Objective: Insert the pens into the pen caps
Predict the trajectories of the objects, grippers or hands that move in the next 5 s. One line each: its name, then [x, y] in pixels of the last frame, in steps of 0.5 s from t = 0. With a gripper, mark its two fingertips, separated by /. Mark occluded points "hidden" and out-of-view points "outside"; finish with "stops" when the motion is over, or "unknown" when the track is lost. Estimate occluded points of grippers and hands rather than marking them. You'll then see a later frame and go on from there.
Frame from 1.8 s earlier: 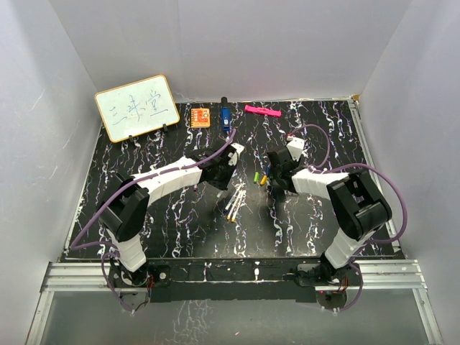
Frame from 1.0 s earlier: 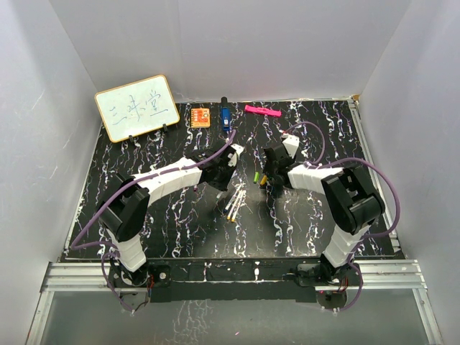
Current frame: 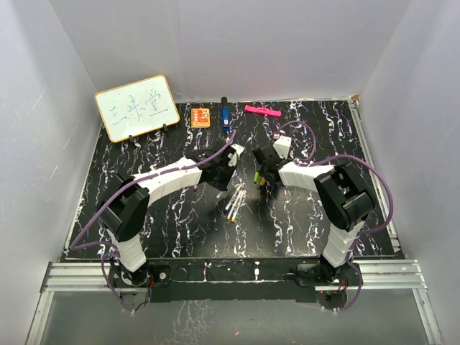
white pen with green end: [227, 184] [227, 184] [230, 183] [240, 187] [258, 188] [263, 186] [266, 186] stops
robot's left gripper: [225, 187]/[225, 187] [225, 187]/[225, 188] [228, 186]/[228, 187] [240, 191]/[240, 191] [257, 191]/[257, 191] [263, 190]/[263, 190] [265, 191]/[265, 191] [268, 186]/[268, 186] stops
robot's right gripper: [268, 172]/[275, 174] [270, 173]/[271, 173] [273, 173]/[274, 173] [280, 154]/[281, 154] stops

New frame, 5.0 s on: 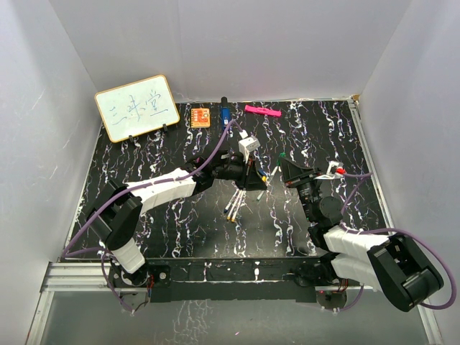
white pen with green end: [267, 183] [267, 183] [267, 179] [267, 174] [265, 170] [263, 165] [258, 160] [244, 158] [208, 163] [209, 173] [211, 175]
dark green pen cap: [281, 157] [279, 158] [277, 157] [274, 153] [271, 150] [268, 146] [263, 142] [249, 144] [211, 149] [213, 158] [214, 161]
robot's left gripper: [267, 187]/[267, 187] [266, 187]/[266, 187] [268, 182]/[268, 182] [268, 174]/[268, 174] [265, 169]/[265, 170] [263, 164]/[263, 164] [258, 162]/[258, 162] [243, 161]/[243, 161] [209, 166]/[209, 166] [208, 176]/[208, 176] [204, 176]/[211, 177]
robot's right gripper: [282, 157]/[282, 157] [280, 158]/[280, 158] [278, 159]/[279, 159] [273, 153]/[274, 153] [270, 150]/[271, 150] [266, 147]/[267, 147] [262, 143]/[263, 143] [260, 136]/[277, 138] [279, 133]/[294, 143] [284, 140]/[299, 150] [282, 145]/[299, 154]

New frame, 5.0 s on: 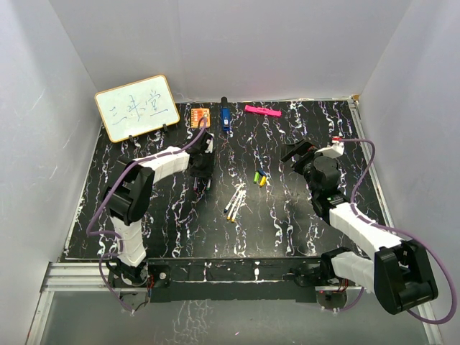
robot's left gripper: [204, 176]/[211, 177] [207, 167]/[215, 168] [225, 184]/[232, 188] [222, 190]/[230, 195] [223, 196]/[231, 201] [223, 201]/[231, 206] [228, 198]/[235, 202] [230, 198]/[235, 200] [230, 198]/[233, 200] [229, 198]/[232, 199] [229, 199]/[229, 199]
robot's right gripper: [282, 145]/[299, 154] [282, 147]/[299, 157] [287, 153]/[296, 157] [290, 151]/[290, 151] [285, 154]/[285, 154] [286, 151]/[286, 151] [288, 150]/[288, 150] stops

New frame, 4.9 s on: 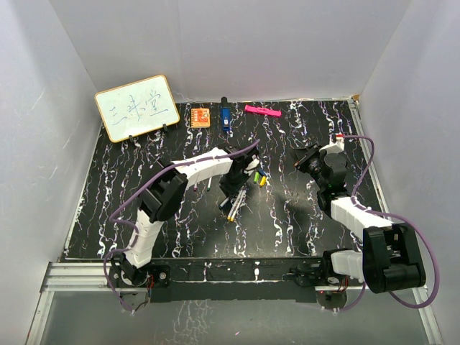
white pen with blue end: [229, 196] [229, 196] [229, 196] [225, 194] [225, 186] [229, 180] stops
robot's left gripper: [229, 199]/[230, 200] [230, 200]/[230, 200] [230, 198]/[230, 198] [226, 197]/[227, 197] [223, 179]/[223, 179] [229, 180]/[229, 180] stops
robot's right gripper: [289, 149]/[289, 149] [288, 150]/[288, 150] [282, 151]/[286, 153] [272, 152]/[278, 153] [262, 163]/[266, 163] [262, 169]/[267, 169] [261, 170]/[267, 169] [257, 169]/[264, 168] [257, 172]/[268, 170] stops

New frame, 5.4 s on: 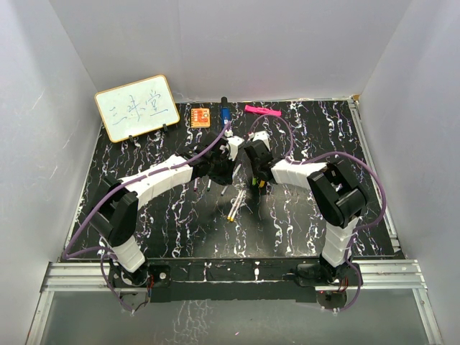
robot's right gripper: [260, 170]/[265, 169] [258, 167]/[261, 166] [257, 167]/[261, 166] [258, 168]/[261, 168] [259, 170]/[261, 170] [259, 171]/[264, 170] [259, 174]/[263, 174] [258, 174]/[262, 174] [258, 174]/[260, 174] [260, 172]/[262, 172] [276, 151]/[277, 151]

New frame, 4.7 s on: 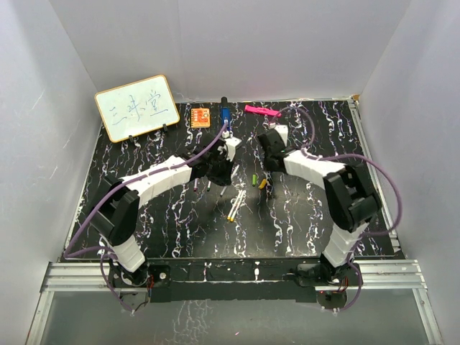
white pen with blue end: [229, 180] [239, 184] [252, 185] [260, 180] [262, 179] stops
robot's left gripper: [230, 182]/[230, 183] [239, 186]/[239, 186] [252, 188]/[252, 188] [260, 183]/[260, 183] [262, 182]/[262, 182] stops
robot's right gripper: [270, 166]/[272, 166] [274, 152]/[275, 153] [274, 149]/[275, 150] [276, 150]/[277, 150] [276, 148]/[277, 148] [275, 149]/[276, 149] stops

